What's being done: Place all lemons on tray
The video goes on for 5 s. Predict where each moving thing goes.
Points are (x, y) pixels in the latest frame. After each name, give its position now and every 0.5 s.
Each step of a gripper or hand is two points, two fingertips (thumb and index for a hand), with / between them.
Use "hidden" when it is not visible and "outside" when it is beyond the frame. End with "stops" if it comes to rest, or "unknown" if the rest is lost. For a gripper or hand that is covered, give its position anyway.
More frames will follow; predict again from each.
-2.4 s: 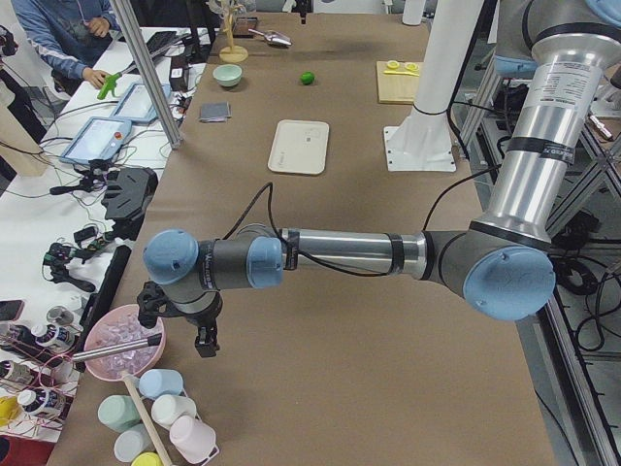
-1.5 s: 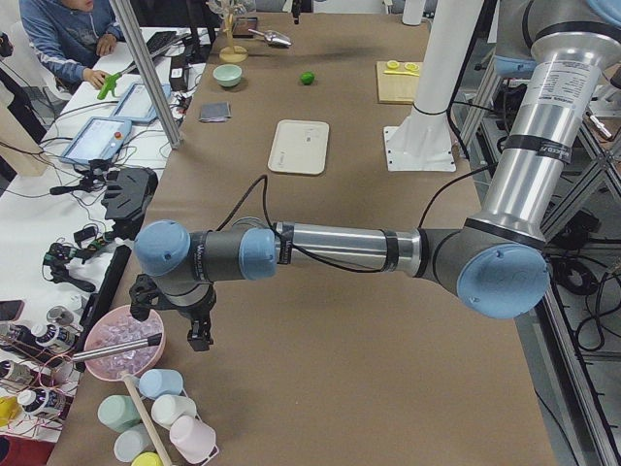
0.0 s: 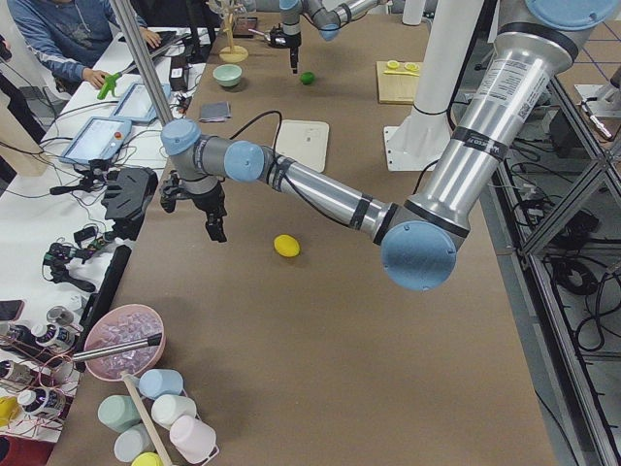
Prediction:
yellow lemon: (286, 246) (286, 246) (286, 246) (286, 246) (286, 246) (286, 242) (284, 235) (278, 203) (272, 172) (271, 149) (281, 146)
left gripper: (221, 242)/(214, 238) (244, 242)/(239, 238) (258, 245)/(254, 239) (271, 249)/(269, 240) (284, 253)/(283, 241) (286, 250)/(286, 238) (284, 243)/(284, 230) (278, 211)/(277, 198) (271, 179)/(270, 167) (270, 156)/(269, 144) (281, 152)/(279, 141)
right gripper: (295, 74)/(294, 69) (300, 77)/(299, 72) (303, 79)/(302, 73) (305, 81)/(304, 74) (307, 82)/(306, 75) (305, 80)/(305, 72) (302, 78)/(302, 70) (296, 80)/(296, 73) (290, 83)/(289, 75) (287, 87)/(286, 79) (291, 95)/(290, 88)
hand on the right: (148, 42)/(156, 46) (126, 51)/(131, 57) (123, 55)/(129, 60) (123, 58)/(130, 62) (122, 61)/(131, 64) stops

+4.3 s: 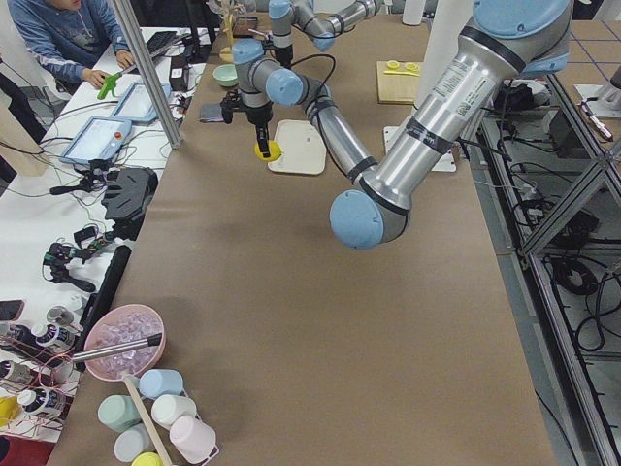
yellow lemon: (268, 150) (278, 147) (287, 144) (297, 140) (302, 146) (306, 153) (305, 156) (304, 159) (304, 161) hidden hidden
left gripper: (267, 157)/(266, 146) (277, 153)/(276, 142) (288, 150)/(286, 139) (298, 146)/(296, 135) (303, 152)/(301, 141) (307, 159)/(305, 148) (306, 158)/(305, 149) (304, 158)/(305, 150) (294, 171)/(295, 164) (274, 201)/(274, 194) (255, 231)/(253, 224)
right gripper: (286, 84)/(285, 77) (290, 93)/(289, 85) (293, 101)/(292, 93) (297, 109)/(296, 101) (297, 115)/(296, 107) (298, 120)/(297, 112) (287, 110)/(287, 103) (276, 99)/(277, 93) (274, 82)/(275, 76) (282, 57)/(283, 52) (291, 32)/(291, 28)

